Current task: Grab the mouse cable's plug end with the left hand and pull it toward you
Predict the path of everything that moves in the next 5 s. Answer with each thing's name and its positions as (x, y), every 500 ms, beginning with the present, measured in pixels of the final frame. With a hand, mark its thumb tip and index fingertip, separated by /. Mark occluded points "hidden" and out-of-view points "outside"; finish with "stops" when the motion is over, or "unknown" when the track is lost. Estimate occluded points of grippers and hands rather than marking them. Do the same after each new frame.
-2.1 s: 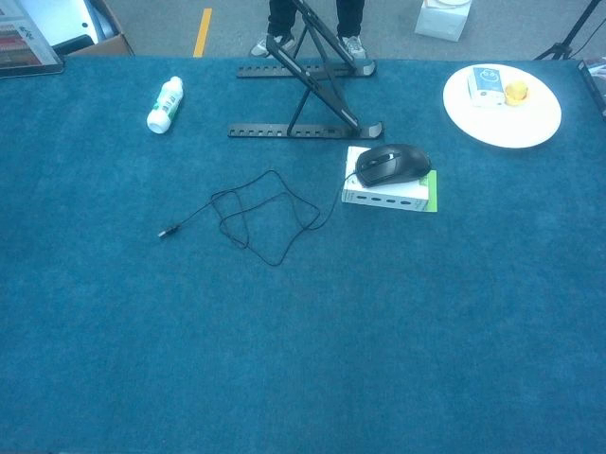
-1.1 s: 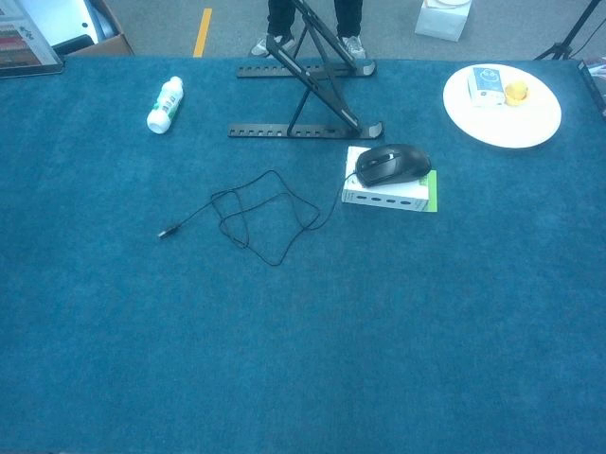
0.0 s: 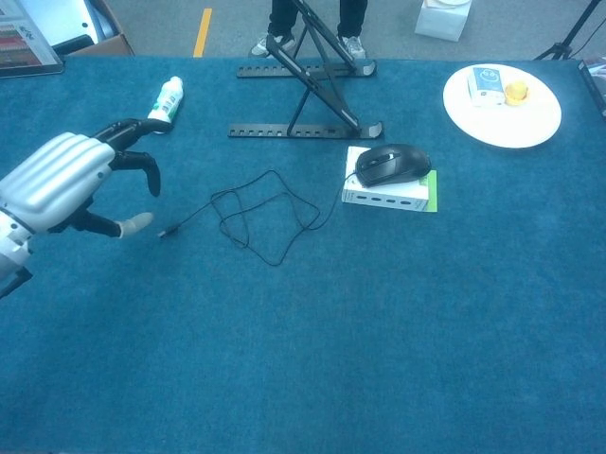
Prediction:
black USB plug of mouse cable: (169, 231) (169, 231) (169, 231) (169, 231) (169, 231) (169, 231) (169, 231) (168, 230) (165, 228) (160, 221) (160, 221)
left robot hand: (151, 217)/(156, 195) (163, 216)/(167, 196) (167, 217)/(170, 197) (167, 219)/(171, 199) (169, 230)/(172, 211) (172, 231)/(174, 213) (178, 235)/(181, 215) (175, 236)/(178, 216) (162, 232)/(165, 212) (136, 219)/(139, 199) (148, 219)/(151, 199)

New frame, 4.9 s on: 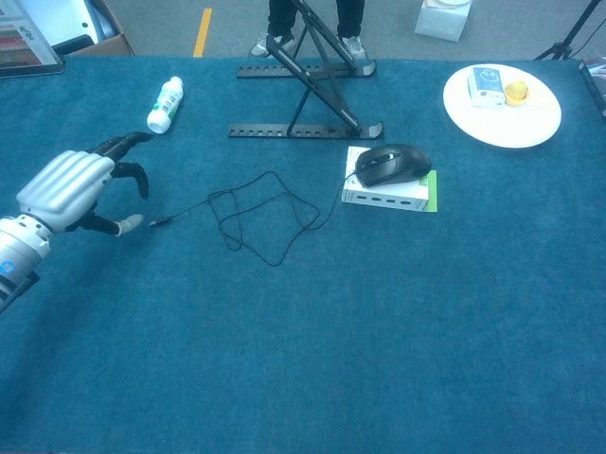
black USB plug of mouse cable: (160, 221) (160, 221) (160, 221) (160, 218) (162, 211) stops
left robot hand: (142, 218)/(145, 197) (161, 224)/(164, 204) (160, 225)/(163, 206) (157, 219)/(160, 200) (153, 202)/(156, 183) (145, 195)/(149, 174) (147, 206)/(151, 185) (155, 205)/(160, 188) (160, 204)/(165, 188) (159, 208)/(163, 192) (161, 213)/(164, 197)

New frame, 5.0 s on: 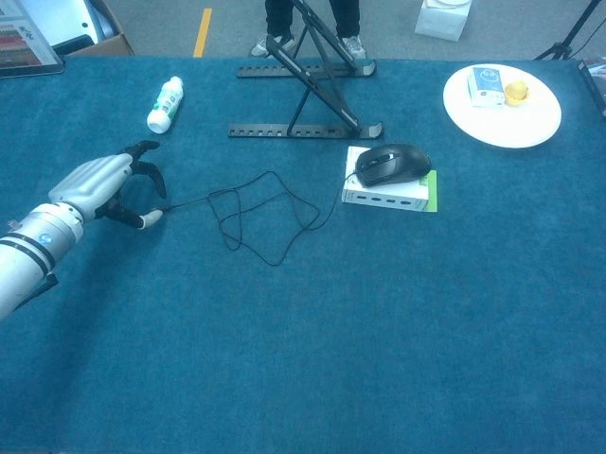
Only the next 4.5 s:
black USB plug of mouse cable: (162, 208) (162, 208) (162, 208) (162, 208) (161, 209) (163, 206) (170, 192) (150, 193) (65, 235) (28, 283)
left robot hand: (161, 213)/(164, 197) (159, 212)/(161, 198) (160, 214)/(161, 203) (163, 215)/(162, 205) (162, 214)/(159, 206) (164, 211)/(161, 203) (173, 198)/(168, 188) (157, 200)/(149, 188) (69, 249)/(55, 228) (35, 300)/(16, 275)

